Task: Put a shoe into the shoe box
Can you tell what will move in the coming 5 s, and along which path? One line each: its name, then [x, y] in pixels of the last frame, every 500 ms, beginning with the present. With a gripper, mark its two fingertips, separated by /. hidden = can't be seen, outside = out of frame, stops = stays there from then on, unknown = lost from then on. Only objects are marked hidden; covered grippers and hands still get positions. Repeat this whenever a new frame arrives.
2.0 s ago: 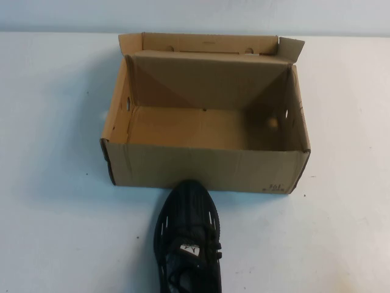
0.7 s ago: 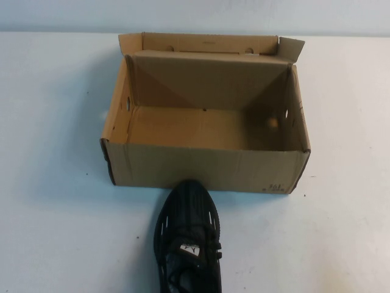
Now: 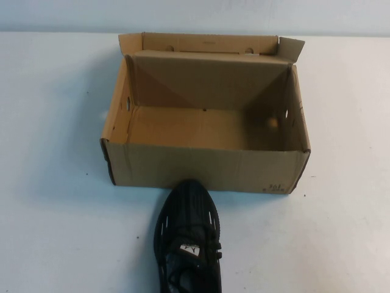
black sneaker: [188, 243] [188, 243] [188, 243] [188, 243] [188, 243] [188, 243] [188, 243] [188, 243] [191, 245] [174, 200] [157, 154]
robot's left gripper: outside outside outside outside outside [40, 191]/[40, 191] [44, 192]/[44, 192] [44, 193]/[44, 193] [44, 206]/[44, 207] outside outside/[11, 191]
robot's right gripper: outside outside outside outside outside [308, 178]/[308, 178] [210, 254]/[232, 235] [190, 266]/[207, 239] [192, 249]/[193, 248] [151, 200]/[152, 199] [163, 89]/[164, 88]

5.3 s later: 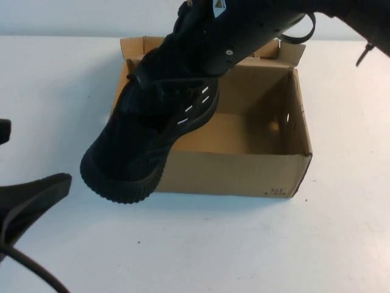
black sneaker: [146, 127] [150, 116] [137, 116] [136, 113] [137, 116] [140, 132] [152, 129] [165, 163] [172, 177] [177, 185] [177, 190]
robot's left gripper: [1, 132]/[50, 184] [65, 103]/[105, 149] [94, 84]/[134, 126] [109, 91]/[143, 122] [125, 106]/[128, 108] [128, 115]/[130, 117] [134, 114]/[135, 116] [143, 149]/[144, 152] [147, 168]/[147, 171] [151, 170]/[152, 173] [152, 173]/[152, 176]
robot's right gripper: [171, 77]/[172, 76] [179, 70]/[180, 70] [156, 61]/[157, 61] [149, 67]/[150, 67] [147, 71]/[149, 71] [130, 66]/[155, 46] [208, 29]/outside [227, 127]/[236, 91] [209, 153]/[218, 117] [195, 171]/[206, 132] [195, 184]/[204, 153]

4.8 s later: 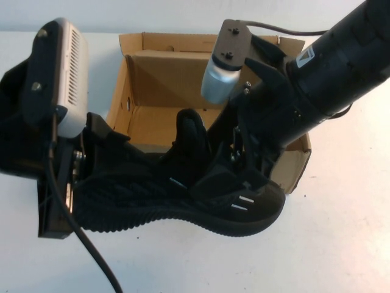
black sneaker: [176, 189] [177, 191] [186, 185] [200, 164] [198, 136] [195, 107] [199, 110] [204, 113] [207, 115] [206, 116] [206, 118]
robot's left gripper: [152, 172]/[152, 175] [154, 169]/[154, 172] [148, 104]/[166, 151] [98, 30]/[140, 64] [74, 65]/[94, 74] [77, 87]/[77, 87] [82, 93]/[82, 93] [83, 94]/[84, 95] [84, 97]/[84, 97] [85, 100]/[85, 100] [86, 106]/[86, 106]
robot's right gripper: [197, 188]/[209, 150] [200, 170]/[201, 165] [206, 171]/[207, 167] [221, 108]/[222, 106] [217, 73]/[218, 71] [204, 85]/[205, 83] [215, 79]/[216, 78] [212, 87]/[213, 86] [211, 100]/[212, 98] [209, 99]/[213, 94] [209, 72]/[217, 60]

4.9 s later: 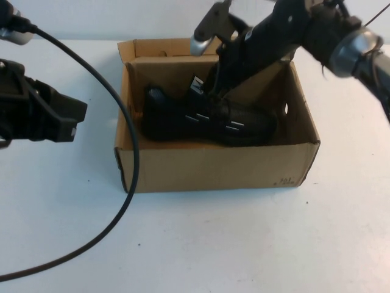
robot's left gripper: [86, 104]/[86, 104] [72, 101]/[72, 101] [12, 118]/[13, 119] outside [13, 172]/[13, 172] [14, 171]/[14, 171] [13, 172]/[13, 172] outside outside outside outside
robot's right gripper: [207, 87]/[215, 75] outside outside outside outside outside outside outside outside stops

